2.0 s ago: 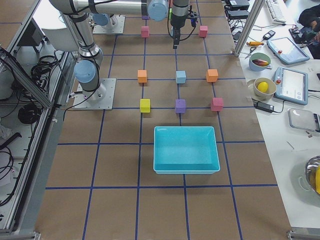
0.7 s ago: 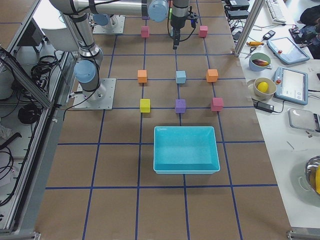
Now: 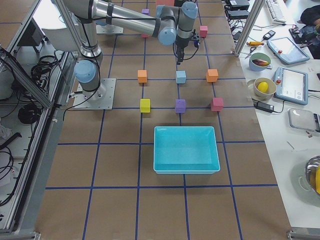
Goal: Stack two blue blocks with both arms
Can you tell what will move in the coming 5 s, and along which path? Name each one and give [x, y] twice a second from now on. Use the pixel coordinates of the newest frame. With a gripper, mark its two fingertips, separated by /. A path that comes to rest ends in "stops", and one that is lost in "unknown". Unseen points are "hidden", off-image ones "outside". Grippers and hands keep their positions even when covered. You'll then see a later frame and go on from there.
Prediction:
light blue block: [181, 77] [181, 77] [181, 77] [181, 77] [184, 71] [188, 64] [188, 59] [189, 55] stops
left gripper: [178, 65]/[178, 59] [179, 73]/[179, 68] [180, 77]/[180, 71] [181, 80]/[180, 75] [185, 74]/[184, 68] [188, 67]/[188, 62] [189, 62]/[188, 57] [190, 57]/[189, 52] [190, 55]/[190, 50] [190, 55]/[190, 50] [193, 53]/[193, 48]
right gripper: outside [176, 24]/[176, 20] [175, 28]/[175, 24] [175, 33]/[175, 29] [175, 33]/[175, 29] [175, 32]/[175, 28] [177, 29]/[177, 25] [179, 26]/[179, 22] [182, 23]/[182, 19] [186, 20]/[186, 16] [189, 19]/[189, 15]

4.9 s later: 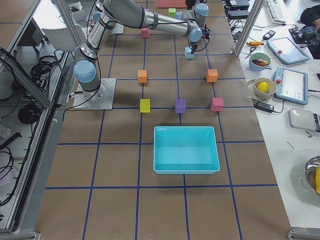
light blue block: hidden hidden [192, 35] [192, 38] [191, 41] [191, 44] stops
left gripper: [193, 54]/[193, 49] [194, 50]/[194, 46] [185, 49]/[185, 45] [179, 49]/[179, 45] [175, 50]/[175, 45] [172, 50]/[172, 45] [171, 49]/[171, 44] stops
right gripper: [189, 19]/[189, 14] [192, 23]/[192, 19] [193, 34]/[192, 30] [192, 40]/[192, 36] [192, 44]/[192, 39] [192, 47]/[191, 42] [192, 47]/[191, 43] [192, 48]/[191, 43] [192, 49]/[191, 43] [192, 43]/[192, 37] [193, 23]/[192, 18]

